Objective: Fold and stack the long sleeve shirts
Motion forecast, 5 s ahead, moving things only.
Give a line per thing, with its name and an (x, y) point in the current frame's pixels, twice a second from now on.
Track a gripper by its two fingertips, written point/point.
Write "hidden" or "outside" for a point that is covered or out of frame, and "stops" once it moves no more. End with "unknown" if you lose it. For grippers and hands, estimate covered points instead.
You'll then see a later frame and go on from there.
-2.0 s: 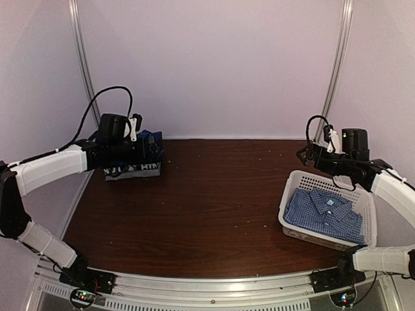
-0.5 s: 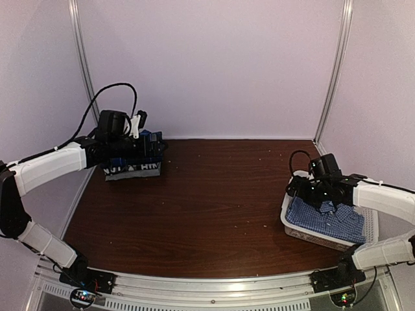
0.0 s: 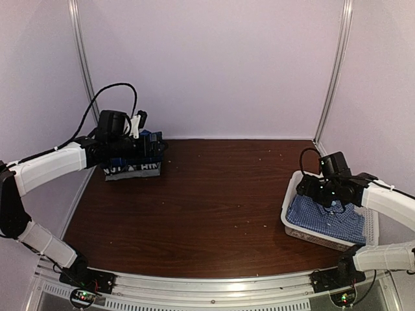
blue checked shirt: (326, 215) (326, 215) (324, 211) (325, 197) (324, 192) (330, 162) (262, 118) (201, 182) (200, 189) stops
white plastic basket: (329, 212) (329, 212) (328, 207) (327, 197) (326, 195) (326, 195) (326, 195) (326, 195) (326, 195) (328, 194) (335, 189)
red and black plaid shirt: hidden hidden hidden hidden hidden (322, 200) (322, 200) (322, 200) (322, 200) (324, 199) (330, 193)
robot's left gripper: (148, 148)/(168, 146) (149, 148)/(168, 146) (148, 148)/(168, 146) (148, 149)/(167, 147) (148, 149)/(167, 147) (148, 149)/(168, 147) (145, 147)/(165, 144) (140, 146)/(161, 142) (163, 174)/(183, 174) (199, 200)/(220, 208) (207, 199)/(229, 207)
robot's right gripper: (297, 187)/(315, 196) (297, 202)/(311, 208) (307, 195)/(308, 195) (320, 179)/(320, 179) (321, 167)/(321, 167) (317, 104)/(317, 104) (265, 30)/(265, 30) (251, 148)/(259, 150) (241, 178)/(255, 179) (253, 184)/(268, 186) (267, 169)/(282, 173)

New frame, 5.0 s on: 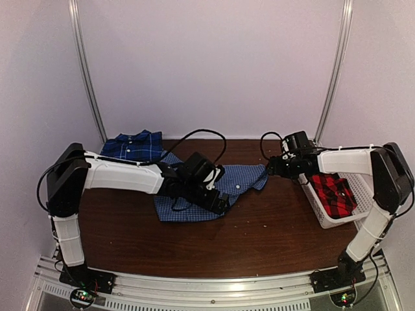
blue checked shirt: (200, 189) (200, 189) (200, 189) (209, 183) (232, 178) (243, 183) (237, 194) (231, 205) (231, 206) (229, 208) (229, 221)
robot's left gripper: (208, 199)/(229, 208) (206, 208)/(228, 219) (206, 209)/(210, 211) (207, 193)/(208, 193) (230, 147)/(230, 148) (192, 124)/(192, 124) (182, 156)/(193, 153) (183, 193)/(196, 194) (176, 218)/(190, 219) (173, 227)/(186, 229) (162, 243)/(176, 247)
robot's right gripper: (265, 169)/(281, 172) (255, 178)/(274, 179) (250, 170)/(265, 169) (256, 173)/(256, 173) (271, 114)/(271, 114) (280, 71)/(280, 71) (245, 143)/(257, 147) (244, 168)/(257, 168) (237, 199)/(246, 198) (251, 221)/(258, 219) (273, 227)/(282, 226)

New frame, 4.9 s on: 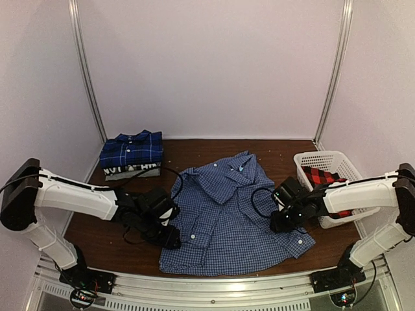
blue checked shirt: (229, 221) (229, 221) (229, 221) (229, 221) (228, 220) (223, 216) (220, 211) (219, 210) (219, 209) (220, 206) (220, 202)
robot's left gripper: (166, 242)/(179, 246) (163, 236)/(178, 239) (171, 237)/(185, 240) (178, 240)/(185, 242) (180, 211)/(180, 211) (142, 127)/(142, 127) (130, 108)/(130, 108) (122, 101)/(122, 101) (123, 97)/(123, 97) stops
robot's right gripper: (271, 227)/(279, 226) (265, 207)/(275, 206) (259, 203)/(269, 202) (257, 201)/(267, 200) (255, 201)/(265, 200) (239, 199)/(249, 198) (215, 179)/(224, 179) (226, 185)/(240, 183) (228, 185)/(241, 183) (229, 181)/(230, 181) (231, 140)/(231, 140)

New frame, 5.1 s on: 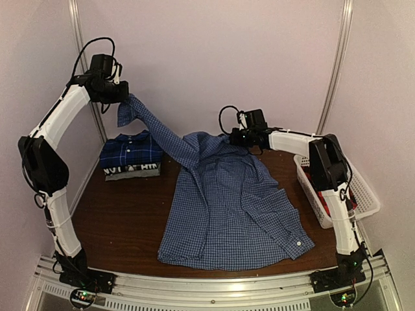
blue checked shirt: (220, 201) (220, 200) (219, 200) (219, 200) (219, 200) (219, 200) (218, 200) (215, 199) (213, 199) (212, 199) (213, 204)
robot's left gripper: (125, 96)/(125, 96) (118, 104)/(118, 104) (101, 103)/(101, 103) (111, 101)/(111, 101) (115, 100)/(115, 100) (117, 99)/(118, 99) (118, 97)/(118, 97) (117, 92)/(117, 92) (114, 83)/(115, 83) (116, 81)/(116, 81) (117, 123)/(117, 123)
robot's right gripper: (230, 138)/(231, 139) (221, 139)/(232, 142) (226, 148)/(238, 150) (208, 182)/(221, 181) (193, 230)/(208, 225) (191, 242)/(202, 238) (181, 237)/(181, 237) (141, 227)/(141, 227) (133, 221)/(133, 221) (128, 220)/(132, 218) (147, 197)/(160, 193)

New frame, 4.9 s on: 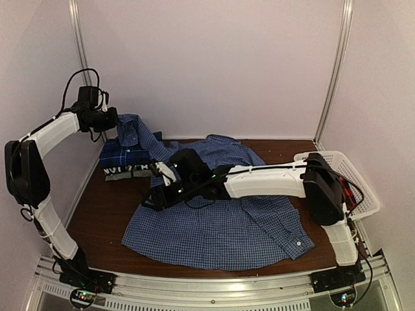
robot's left gripper: (118, 121)/(118, 121) (109, 140)/(121, 136) (119, 130)/(139, 126) (177, 178)/(195, 177) (169, 201)/(188, 200) (159, 203)/(178, 202) (152, 202)/(171, 200) (145, 201)/(163, 199) (142, 201)/(161, 200) stops
robot's right gripper: (143, 202)/(156, 197) (212, 170)/(228, 170) (244, 188)/(261, 185) (248, 208)/(265, 203) (247, 217)/(261, 212) (260, 212)/(260, 212) (290, 191)/(290, 191) (287, 186)/(295, 185) (259, 167)/(264, 168) (259, 173)/(262, 174) (262, 161)/(267, 162)

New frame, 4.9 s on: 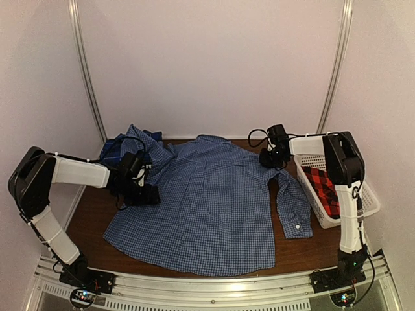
blue checked shirt: (206, 205) (206, 205) (206, 205) (206, 205) (205, 205) (205, 205) (202, 204) (199, 204) stops
robot's left gripper: (141, 203)/(160, 201) (142, 203)/(160, 202) (152, 186)/(171, 185) (167, 179)/(185, 178) (171, 176)/(189, 176) (172, 174)/(189, 174) (176, 171)/(192, 170) (188, 165)/(203, 164) (202, 152)/(217, 155) (212, 151)/(222, 154) (219, 154)/(219, 154)
robot's right gripper: (262, 163)/(266, 164) (258, 160)/(269, 161) (258, 151)/(273, 153) (269, 186)/(285, 187) (286, 215)/(303, 218) (292, 225)/(307, 228) (292, 196)/(295, 196) (268, 146)/(271, 146) (236, 145)/(238, 144) (225, 154)/(227, 152) (220, 155)/(226, 152)

